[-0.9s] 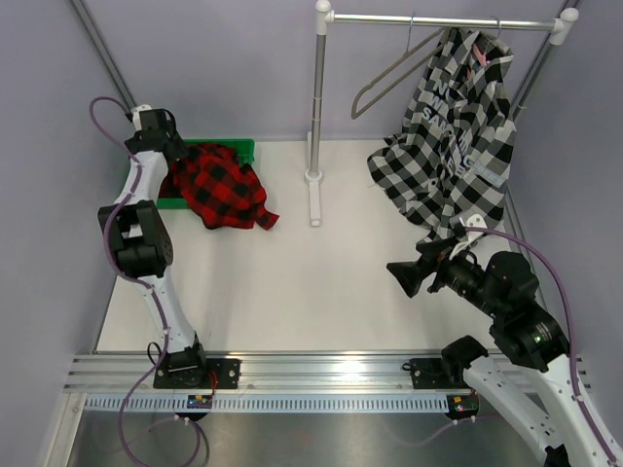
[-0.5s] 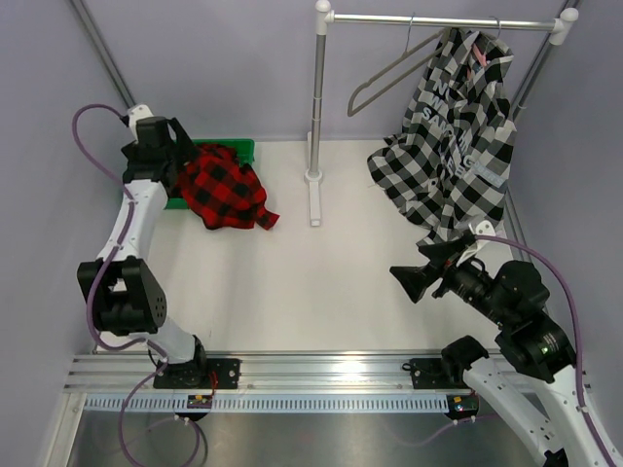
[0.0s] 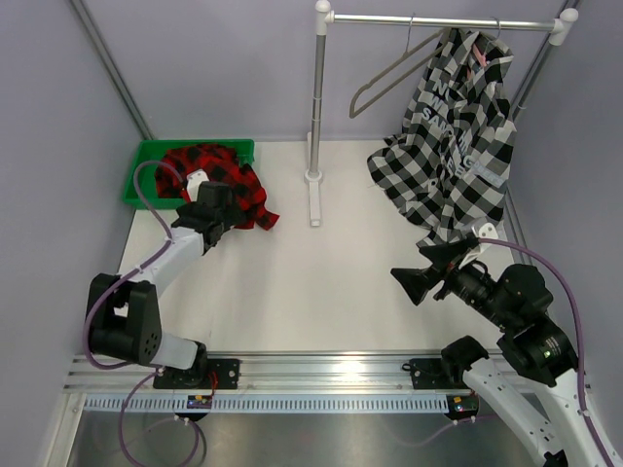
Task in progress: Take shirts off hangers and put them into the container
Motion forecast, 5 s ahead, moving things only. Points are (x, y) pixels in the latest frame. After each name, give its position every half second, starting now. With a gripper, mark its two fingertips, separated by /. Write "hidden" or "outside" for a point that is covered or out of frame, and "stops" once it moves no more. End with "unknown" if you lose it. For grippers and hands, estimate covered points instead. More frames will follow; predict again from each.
red and black plaid shirt: (214, 184) (214, 184) (214, 183) (212, 180) (207, 176) stops
robot's left gripper: (206, 229)/(235, 215) (211, 225)/(236, 213) (214, 218)/(228, 211) (220, 208)/(220, 208) (186, 149)/(186, 149) (178, 149)/(178, 149) (178, 163)/(189, 158) (159, 137)/(186, 125) (209, 176)/(239, 163) (244, 213)/(270, 204) (257, 209)/(257, 209)

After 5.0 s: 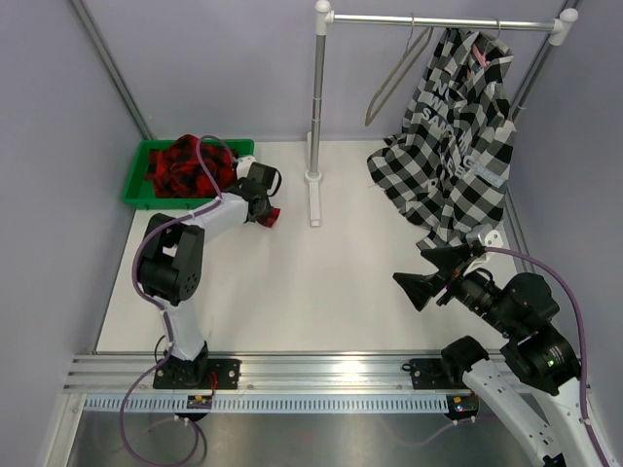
red and black plaid shirt: (203, 174) (192, 168) stops
robot's left gripper: (257, 209)/(257, 209) (218, 151)/(218, 151) (213, 153)/(214, 153) (209, 162)/(225, 160) (192, 123)/(221, 117) (195, 135)/(224, 128) (232, 162)/(245, 159) (228, 170)/(240, 166) (225, 175)/(243, 168) (205, 127)/(230, 116) (144, 185)/(182, 170)
robot's right gripper: (395, 273)/(421, 251) (395, 273)/(421, 251) (390, 269)/(416, 249) (389, 268)/(415, 249) (391, 269)/(417, 249) (396, 272)/(423, 252) (403, 276)/(431, 257) (403, 275)/(431, 256) (403, 275)/(432, 257) (411, 274)/(440, 254) (430, 269)/(463, 252)

